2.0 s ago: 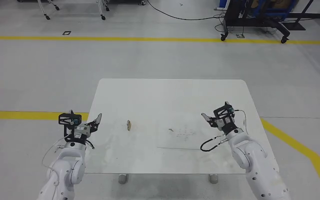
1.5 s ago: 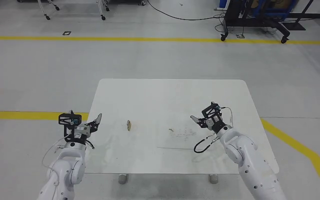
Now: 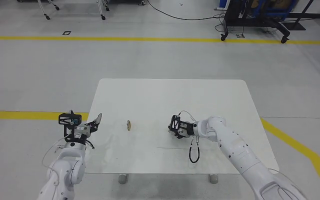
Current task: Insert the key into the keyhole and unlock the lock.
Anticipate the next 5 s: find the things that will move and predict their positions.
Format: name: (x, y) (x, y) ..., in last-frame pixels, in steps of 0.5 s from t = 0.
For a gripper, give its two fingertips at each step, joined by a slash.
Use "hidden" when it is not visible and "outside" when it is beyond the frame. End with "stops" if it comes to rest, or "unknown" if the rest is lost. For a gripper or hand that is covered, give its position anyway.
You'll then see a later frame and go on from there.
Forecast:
small metal key: (171, 130) (171, 130) (170, 130) (170, 129) (170, 130) (169, 129) (170, 125) (179, 119) (174, 119) (168, 118) (162, 117)
robot's left gripper: (71, 112)/(104, 115) (71, 112)/(104, 115) (80, 109)/(112, 115) (136, 100)/(155, 122) (148, 106)/(160, 129) (152, 111)/(162, 135) (149, 106)/(162, 129) (122, 92)/(148, 110) (127, 94)/(149, 108) (129, 96)/(126, 93) (138, 101)/(142, 104)
robot's right gripper: (168, 133)/(169, 129) (168, 129)/(168, 129) (168, 129)/(168, 129) (168, 129)/(168, 129) (168, 129)/(168, 129) (167, 129)/(167, 129) (168, 122)/(168, 122) (179, 118)/(179, 118) (172, 118)/(172, 118) (167, 114)/(167, 114) (166, 113)/(166, 113)

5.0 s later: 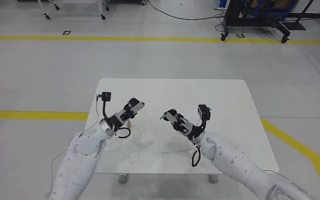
small metal key: (162, 117) (158, 113) (158, 112) (158, 111) (157, 111) (156, 112) (155, 114) (157, 123) (159, 127) (159, 127) (166, 120)
robot's left gripper: (138, 101)/(142, 104) (150, 107)/(154, 111) (155, 110)/(157, 113) (157, 112)/(159, 113) (155, 109)/(155, 109) (149, 103)/(149, 103) (149, 104)/(149, 104) (156, 125)/(156, 125) (158, 127)/(158, 127) (157, 126)/(158, 126) (153, 120)/(159, 126)
robot's right gripper: (166, 113)/(166, 113) (161, 108)/(161, 108) (160, 107)/(160, 107) (160, 107)/(160, 107) (159, 108)/(159, 108) (161, 111)/(158, 107) (163, 114)/(161, 107) (162, 127)/(163, 121) (159, 127)/(160, 126) (159, 128)/(159, 127) (164, 124)/(164, 124)

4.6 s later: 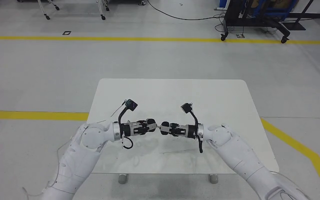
small metal key: (159, 126) (167, 118) (186, 108) (186, 108) (186, 108) (186, 108) (186, 108) (186, 108) (186, 108) (175, 105) (162, 106)
brass padlock: (129, 125) (129, 125) hidden (129, 125) (129, 125) (129, 125) (131, 124) (141, 115) (146, 112) (154, 124) (157, 127)
robot's left gripper: (157, 125)/(157, 125) (151, 120)/(159, 127) (130, 108)/(145, 123) (118, 118)/(140, 133) (123, 120)/(136, 127) (123, 121)/(132, 125) (129, 124)/(130, 124) (140, 111)/(140, 112) (141, 109)/(142, 109) (154, 120)/(154, 120) (157, 125)/(157, 125)
robot's right gripper: (159, 128)/(159, 128) (168, 121)/(168, 121) (186, 111)/(186, 111) (186, 111)/(186, 111) (186, 111)/(186, 111) (186, 111)/(186, 111) (186, 111)/(186, 111) (186, 111)/(186, 111) (186, 111)/(186, 111) (174, 106)/(174, 106) (160, 108)/(160, 108)

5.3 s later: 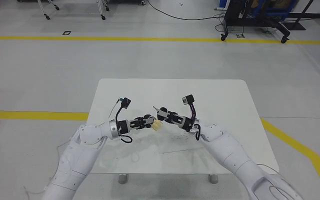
small metal key: (157, 109) (157, 109) (161, 108) (166, 109) (163, 115) (161, 119) (162, 115) stops
brass padlock: (155, 124) (151, 121) (148, 117) (151, 112) (154, 109) (154, 105) (155, 107) (155, 109) stops
robot's left gripper: (154, 119)/(154, 119) (151, 115)/(151, 115) (150, 110)/(150, 110) (152, 109)/(152, 109) (156, 104)/(156, 104) (155, 103)/(155, 102) (156, 105)/(156, 104) (156, 105)/(156, 105) (158, 107)/(158, 107) (160, 110)/(160, 110) (158, 107)/(158, 106)
robot's right gripper: (157, 112)/(157, 112) (157, 112)/(157, 112) (164, 108)/(164, 108) (168, 109)/(168, 109) (163, 120)/(163, 120) (161, 120)/(161, 121) (162, 116)/(162, 116) (161, 117)/(161, 117) (162, 116)/(162, 117) (162, 116)/(162, 116) (162, 110)/(163, 121)

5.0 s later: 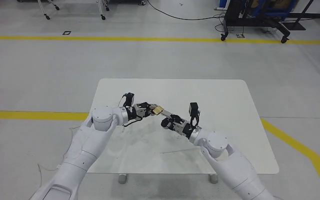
small metal key: (162, 113) (159, 106) (162, 110) (161, 111) (161, 113) (161, 114) (160, 114) (159, 115) (158, 115) (159, 116) (161, 117)
brass padlock: (157, 109) (154, 103) (156, 106) (157, 107) (157, 108) (157, 109) (157, 109) (157, 109) (156, 109) (157, 110) (158, 112)
robot's left gripper: (158, 107)/(158, 106) (154, 100)/(154, 100) (157, 102)/(157, 102) (157, 103)/(157, 103) (158, 104)/(158, 104) (159, 106)/(159, 106) (160, 105)/(160, 105) (159, 104)/(159, 104) (159, 106)/(159, 106) stops
robot's right gripper: (162, 110)/(163, 121) (166, 107)/(162, 127) (164, 109)/(158, 125) (163, 109)/(159, 118) (162, 111)/(160, 115) (161, 114)/(161, 114) (167, 112)/(167, 112) (168, 107)/(166, 110) (174, 105)/(169, 118) (167, 108)/(168, 116) (163, 122)/(176, 115)

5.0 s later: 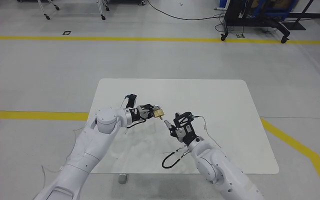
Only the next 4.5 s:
small metal key: (161, 117) (162, 119) (163, 119) (164, 117) (165, 115) (164, 117) (164, 119) (169, 123) (173, 135) (169, 139)
brass padlock: (158, 112) (159, 113) (160, 113) (160, 112) (160, 110) (160, 111) (161, 112) (165, 117) (170, 128) (168, 132)
robot's left gripper: (160, 108)/(160, 108) (162, 109)/(162, 109) (162, 110)/(162, 109) (162, 110)/(162, 110) (162, 109)/(162, 109) (162, 109)/(162, 109) (161, 108)/(161, 108) (163, 111)/(163, 110) (171, 126)/(171, 126) (164, 128)/(173, 123)
robot's right gripper: (163, 122)/(176, 115) (157, 127)/(168, 119) (161, 122)/(163, 121) (162, 119)/(162, 119) (165, 116)/(165, 116) (161, 121)/(164, 118) (156, 126)/(167, 118) (174, 111)/(188, 106) stops

